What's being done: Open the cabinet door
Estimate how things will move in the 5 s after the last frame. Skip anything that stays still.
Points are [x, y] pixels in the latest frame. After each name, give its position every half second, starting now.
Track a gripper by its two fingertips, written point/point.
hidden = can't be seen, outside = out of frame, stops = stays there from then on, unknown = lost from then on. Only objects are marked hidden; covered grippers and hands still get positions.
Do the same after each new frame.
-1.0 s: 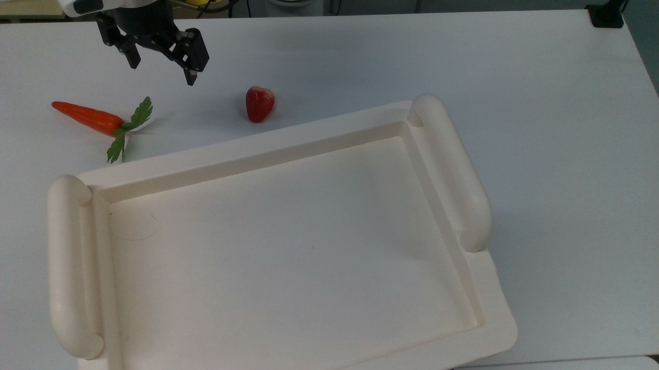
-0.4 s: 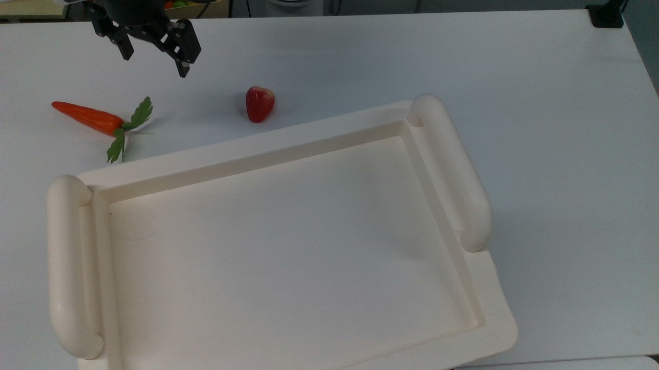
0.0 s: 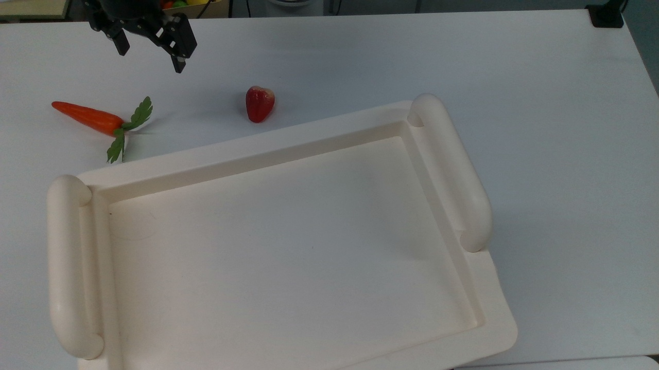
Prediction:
gripper: [130, 54]/[182, 70] [136, 56]/[187, 70] [135, 76]/[189, 82] [163, 113]/[225, 115] [219, 148]/[290, 147] [243, 182]/[316, 181] [279, 162]/[352, 155] [296, 148]/[360, 138] [320, 142]/[370, 132] [340, 157]/[374, 150] [352, 161]/[367, 158]

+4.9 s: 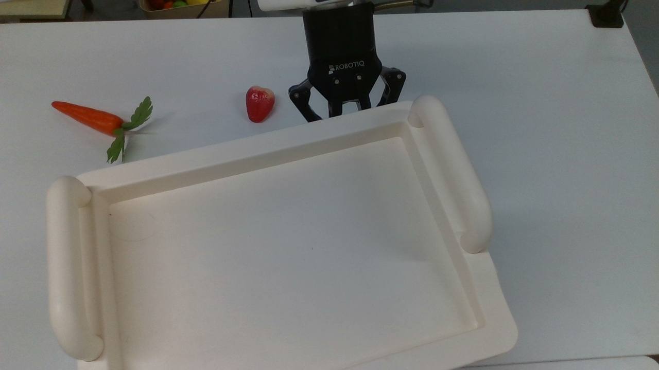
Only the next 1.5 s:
white cabinet door: hidden hidden [245, 128] [176, 116]
gripper: [347, 161]/[371, 157] [349, 147]/[359, 145] [281, 74]/[297, 72] [201, 30]/[259, 38]

